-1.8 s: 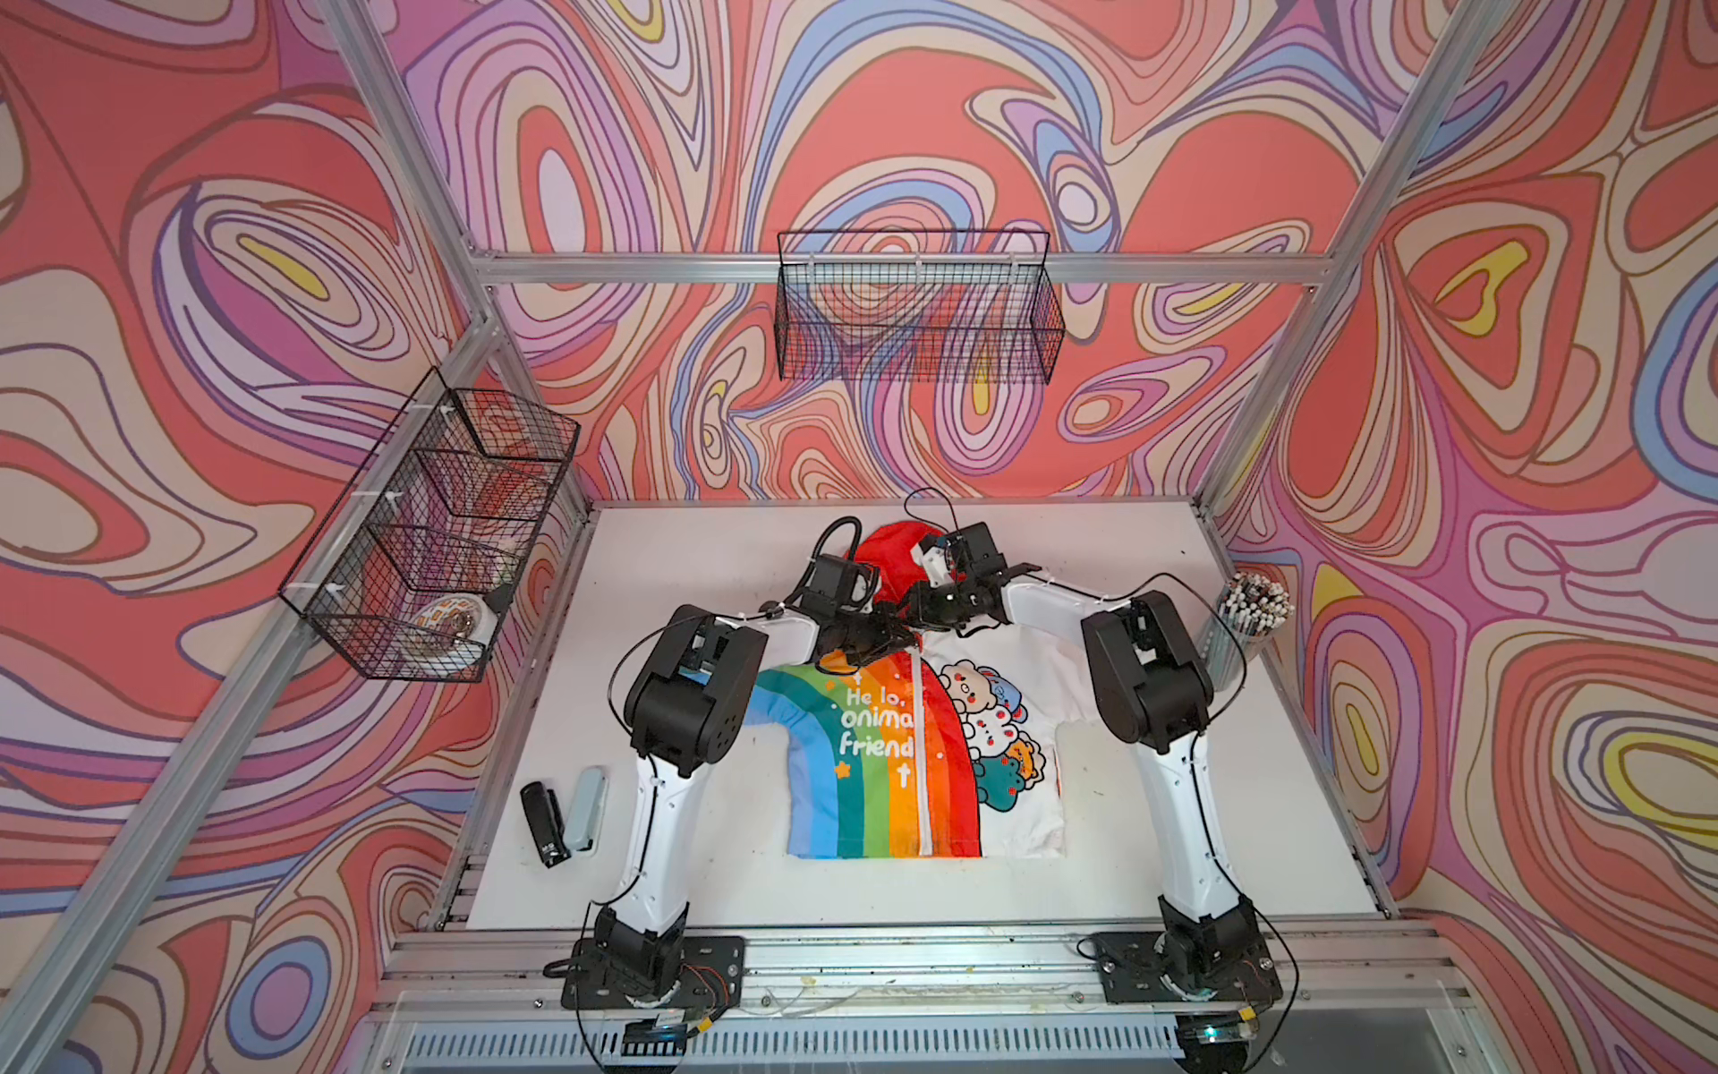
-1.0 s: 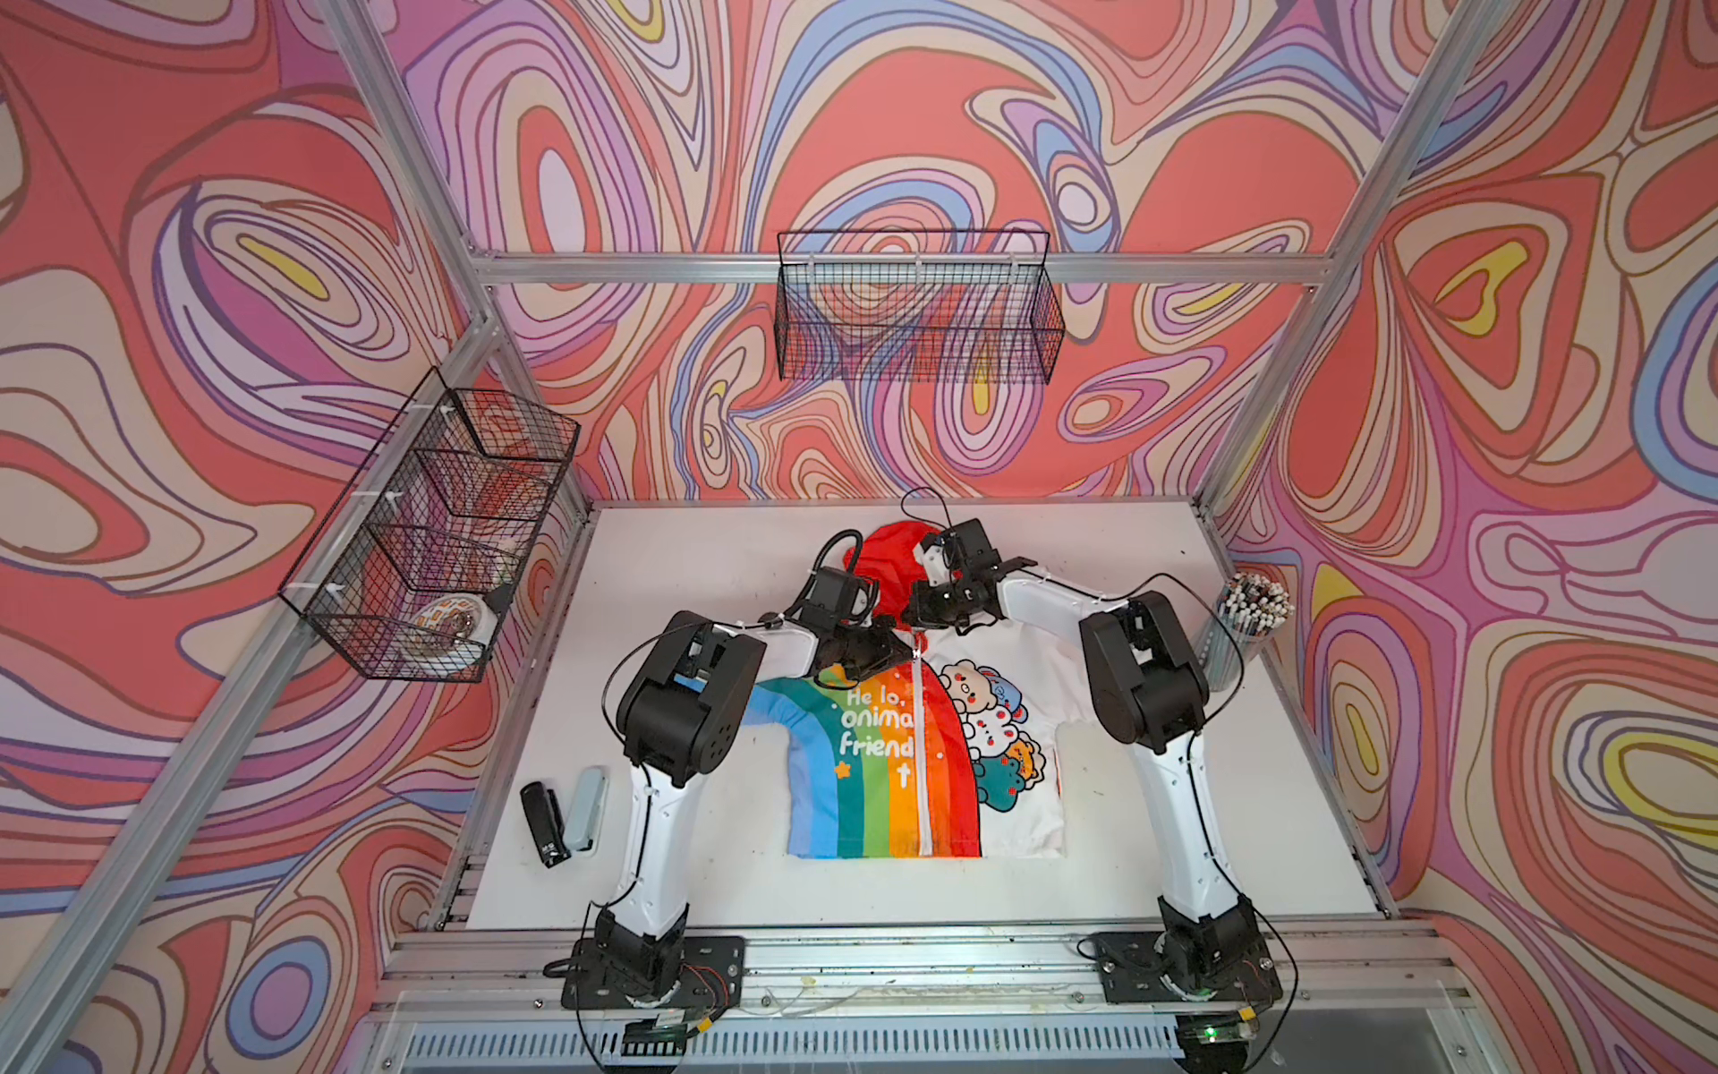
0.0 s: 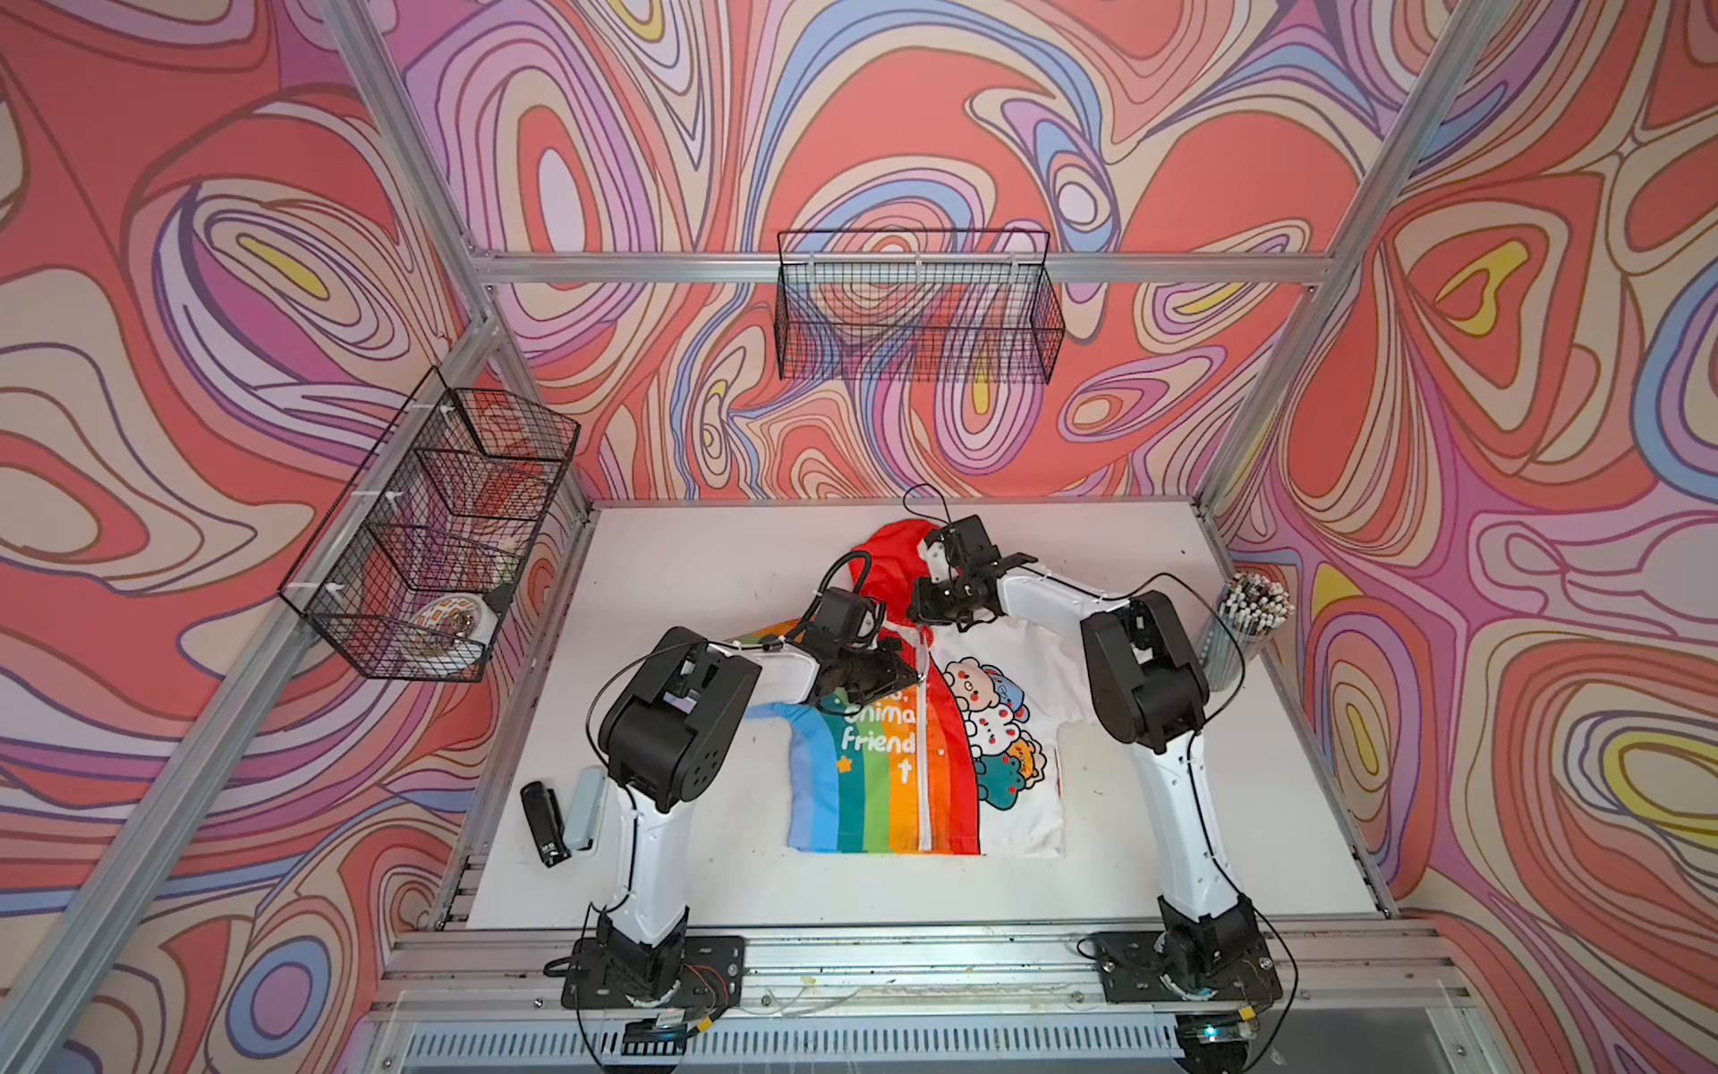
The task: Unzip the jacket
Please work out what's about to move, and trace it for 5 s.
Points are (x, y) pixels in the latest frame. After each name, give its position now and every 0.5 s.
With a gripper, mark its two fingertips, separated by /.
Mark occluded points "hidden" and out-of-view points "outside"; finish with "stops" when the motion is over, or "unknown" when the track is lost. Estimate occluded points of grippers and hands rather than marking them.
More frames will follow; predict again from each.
robot's left gripper: (918, 680)/(919, 679) (920, 692)/(921, 691) (917, 709)/(917, 709) (920, 732)/(920, 732) (924, 746)/(925, 746) (924, 763)/(924, 763) (924, 782)/(925, 782) (920, 800)/(921, 800) (913, 823)/(914, 823) (912, 832)/(913, 832) (891, 829)/(922, 827)

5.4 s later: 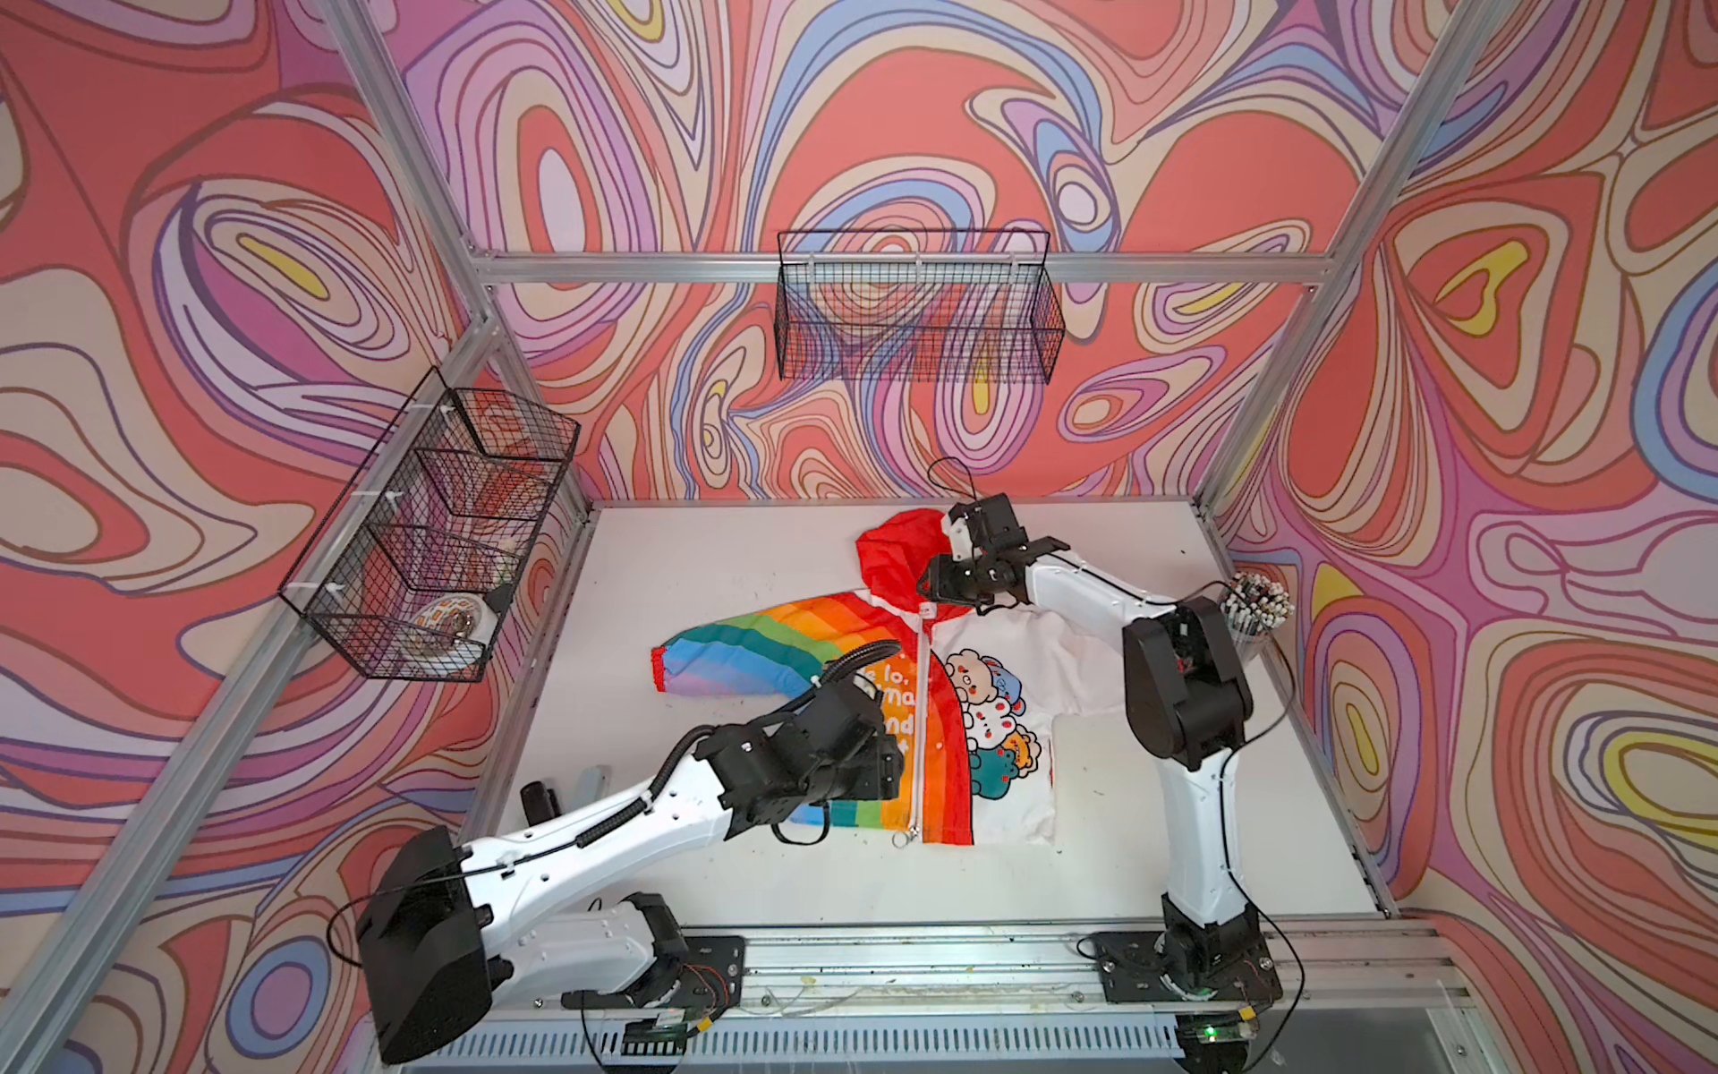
robot's left gripper: (848, 762)/(900, 762) (760, 788)/(808, 778) (764, 801)/(803, 792) (781, 796)/(808, 789) (800, 792)/(803, 791) (797, 802)/(797, 802) (759, 814)/(794, 800) (779, 687)/(810, 679) (848, 631)/(858, 629) (846, 634)/(851, 633) (830, 633)/(835, 630)
robot's right gripper: (918, 587)/(938, 590) (1011, 682)/(1039, 687) (1044, 769)/(1077, 778) (1038, 799)/(1075, 811) (1035, 808)/(1055, 815) (1060, 804)/(1060, 805) (1062, 780)/(1084, 785) (1017, 660)/(1037, 664) (983, 628)/(993, 630) (987, 622)/(996, 623) (996, 618)/(1004, 620)

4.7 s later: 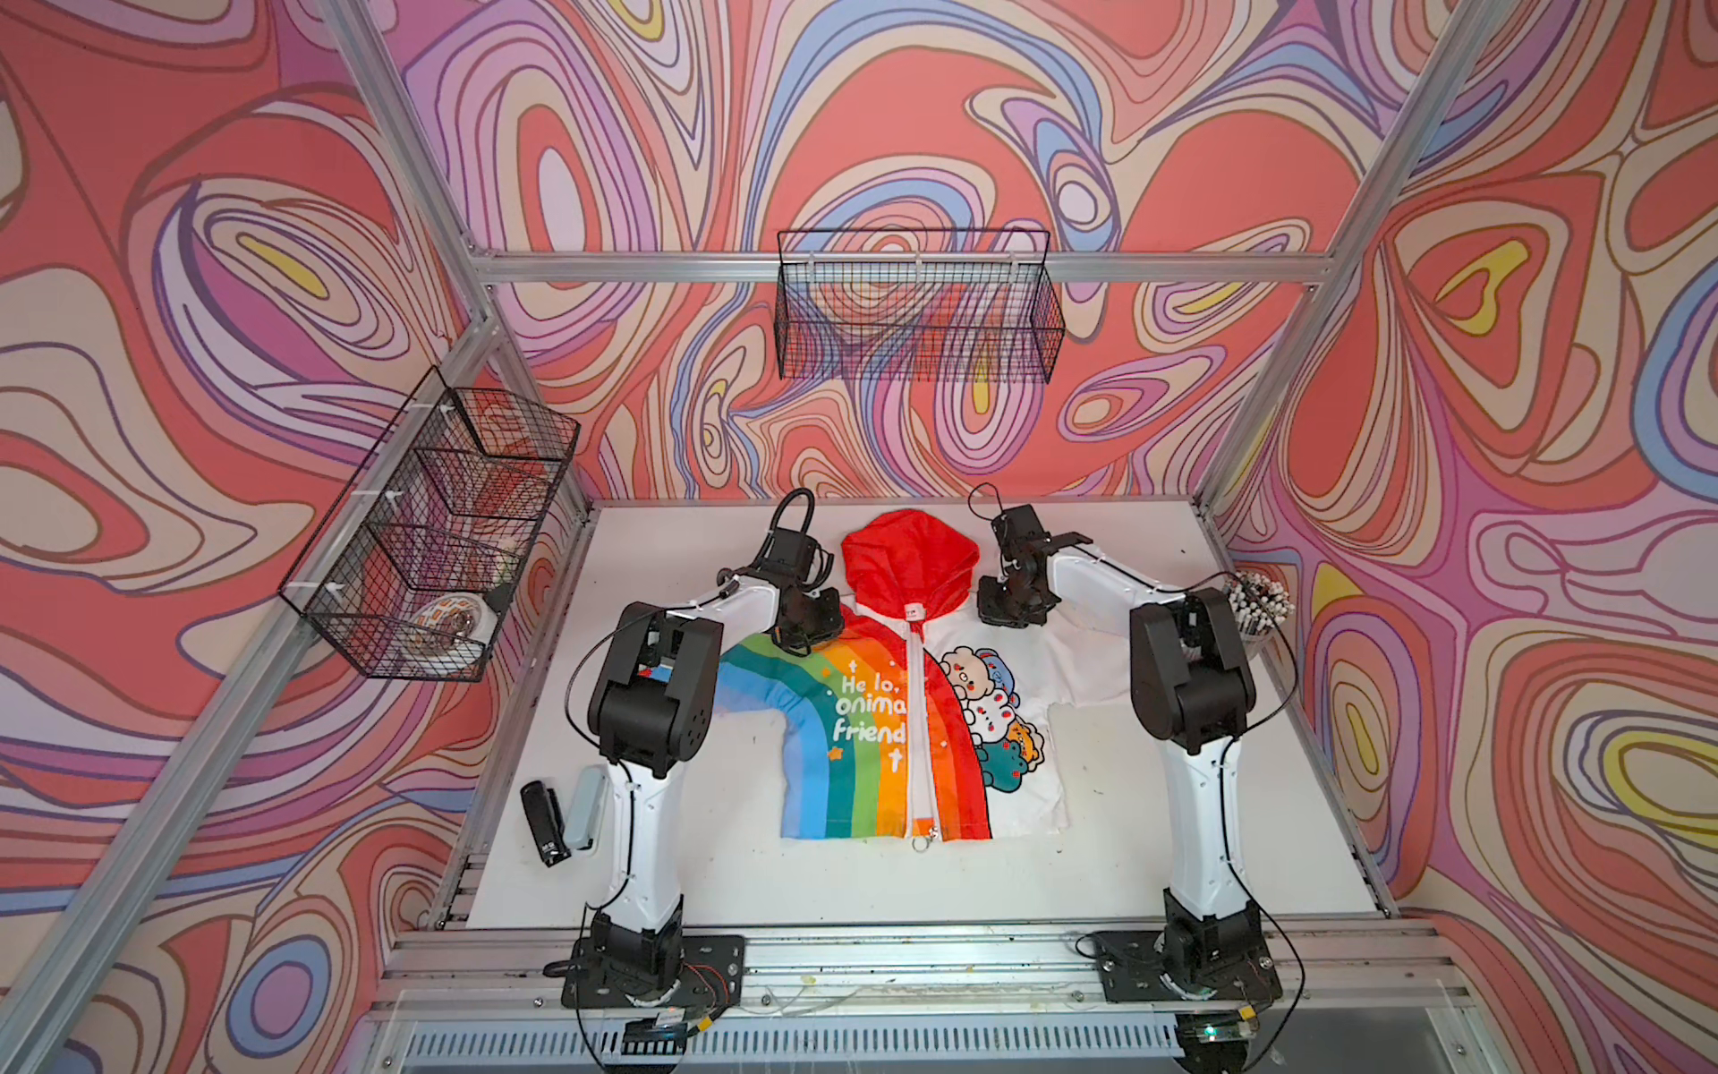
robot's left gripper: (836, 632)/(841, 631) (822, 633)/(828, 630) (799, 630)/(824, 619) (769, 614)/(805, 602) (759, 668)/(795, 658) (773, 669)/(809, 661) (773, 673)/(810, 667) (767, 676)/(808, 667) (710, 677)/(749, 662) (650, 689)/(681, 675) (636, 697)/(664, 685)
robot's right gripper: (989, 621)/(997, 622) (1002, 617)/(1009, 618) (1013, 607)/(1032, 611) (1111, 630)/(1130, 634) (1158, 667)/(1184, 674) (1151, 681)/(1174, 686) (1174, 700)/(1175, 700) (1191, 717)/(1206, 723) (1163, 687)/(1175, 693) (1117, 663)/(1122, 665) (1098, 657)/(1102, 659)

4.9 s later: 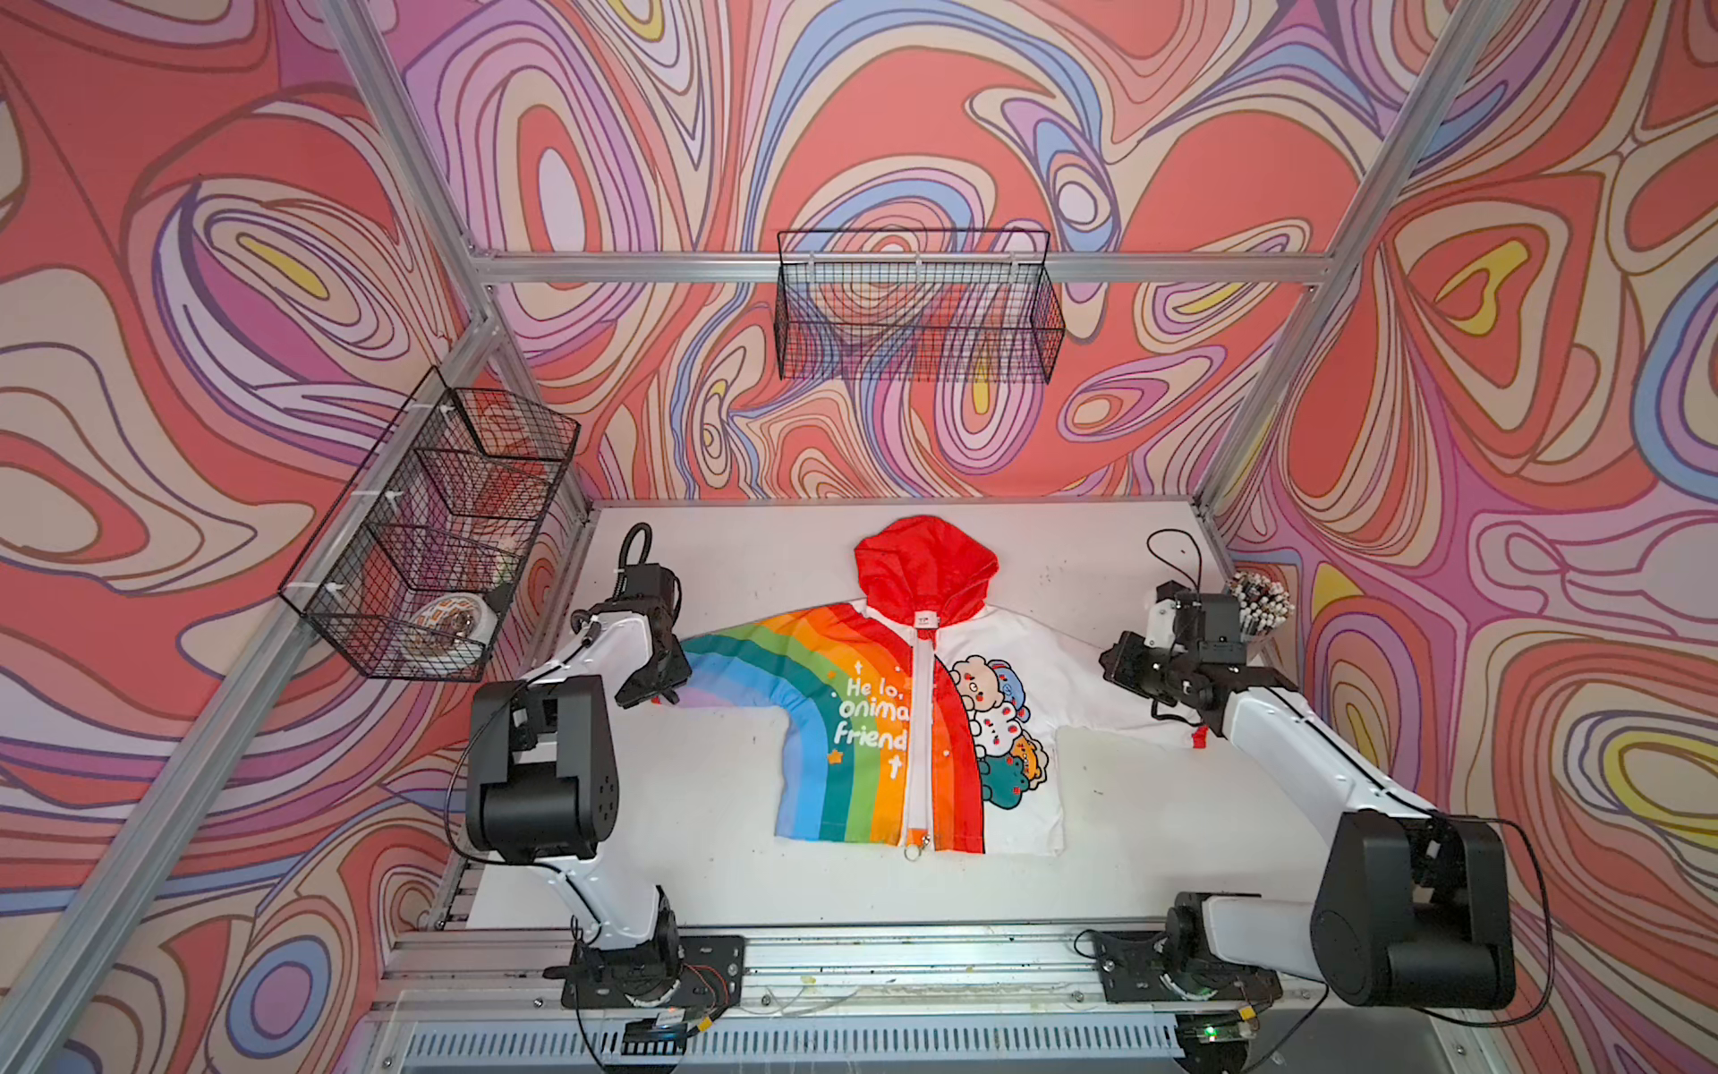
robot's left gripper: (634, 695)/(663, 683) (647, 693)/(668, 684) (656, 691)/(660, 689) (655, 710)/(657, 709) (644, 731)/(645, 730) (587, 729)/(639, 694) (654, 671)/(696, 650) (815, 639)/(822, 638) (817, 643)/(820, 643) (811, 629)/(813, 629) (812, 621)/(814, 620)
robot's right gripper: (1102, 658)/(1106, 660) (1058, 663)/(1062, 665) (1017, 671)/(1018, 671) (1012, 644)/(1013, 644) (1020, 641)/(1020, 641) (1020, 643)/(1029, 647) (1044, 646)/(1054, 650) (1032, 650)/(1041, 653) stops

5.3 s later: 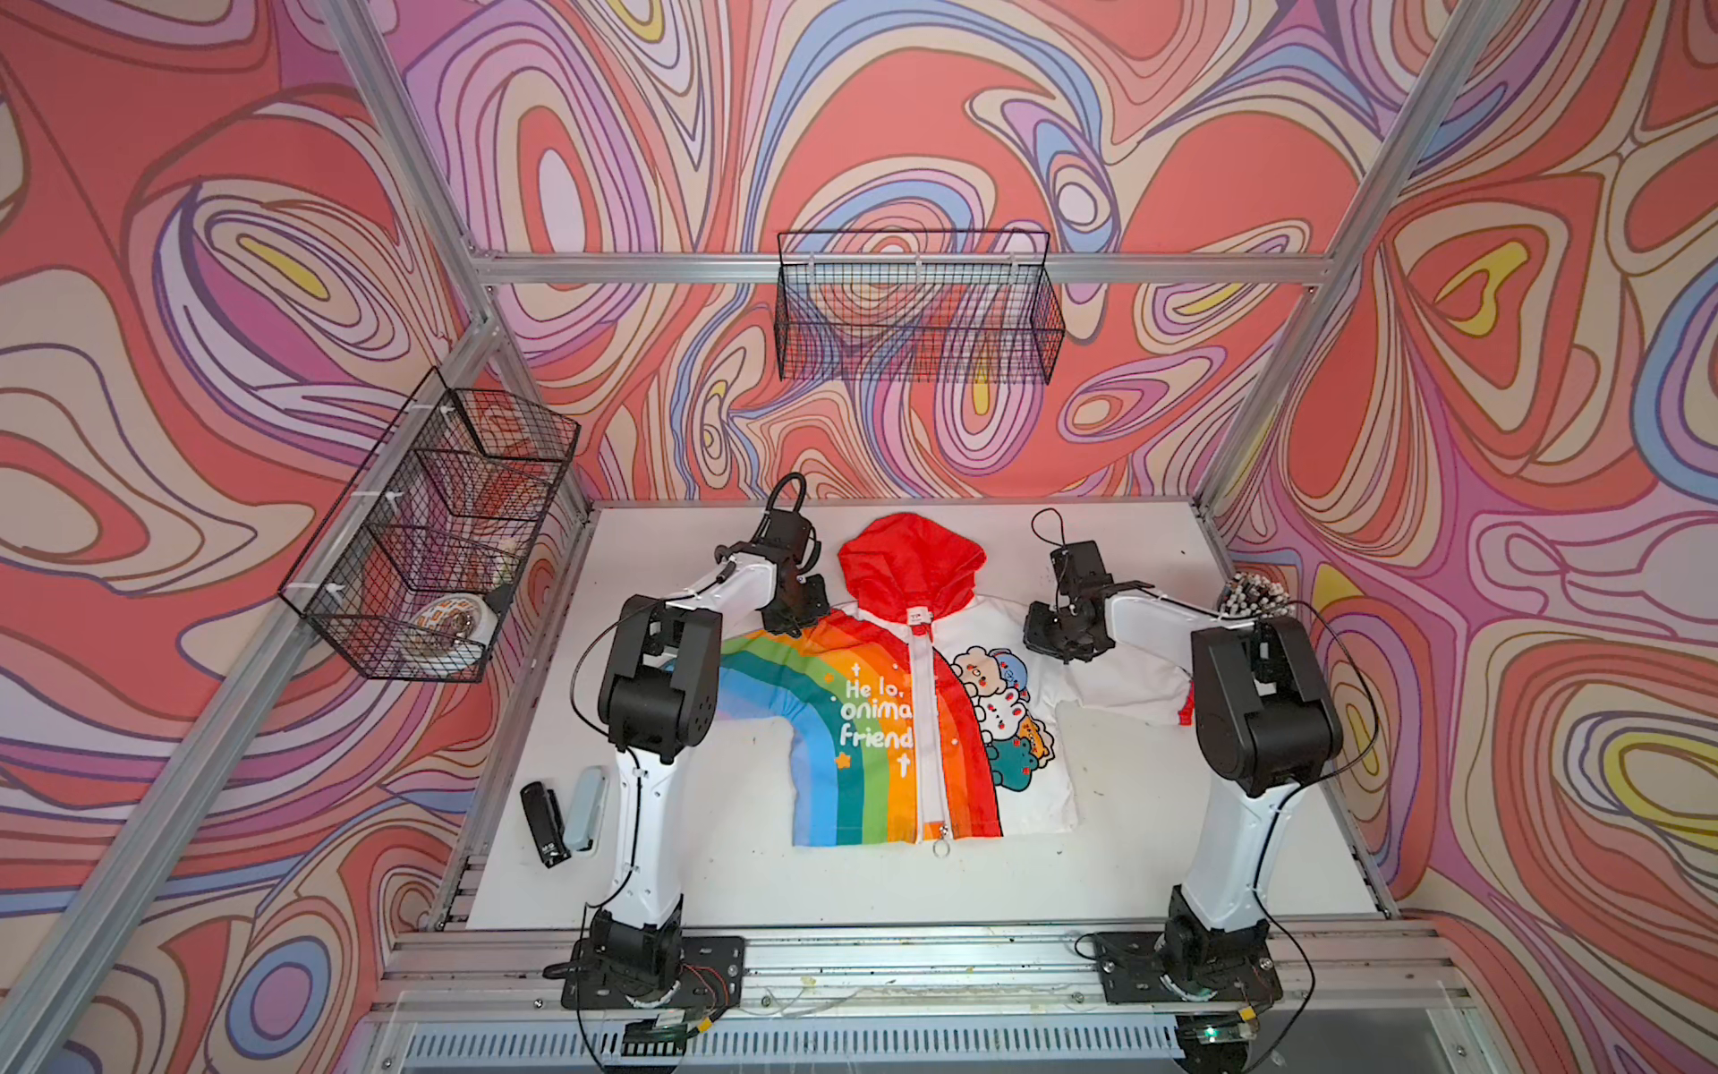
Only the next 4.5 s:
robot's left gripper: (811, 621)/(813, 621) (798, 622)/(800, 621) (786, 624)/(807, 617) (823, 640)/(854, 637) (817, 764)/(837, 763) (810, 788)/(827, 785) (765, 722)/(822, 715) (652, 706)/(728, 697) (651, 698)/(720, 698) (661, 667)/(725, 667)
robot's right gripper: (1030, 643)/(1039, 646) (1022, 646)/(1033, 650) (1019, 640)/(1039, 646) (1015, 681)/(1036, 685) (1012, 771)/(1026, 775) (1012, 784)/(1025, 787) (1019, 700)/(1071, 710) (1075, 628)/(1144, 642) (1099, 626)/(1164, 636) (1085, 624)/(1148, 630)

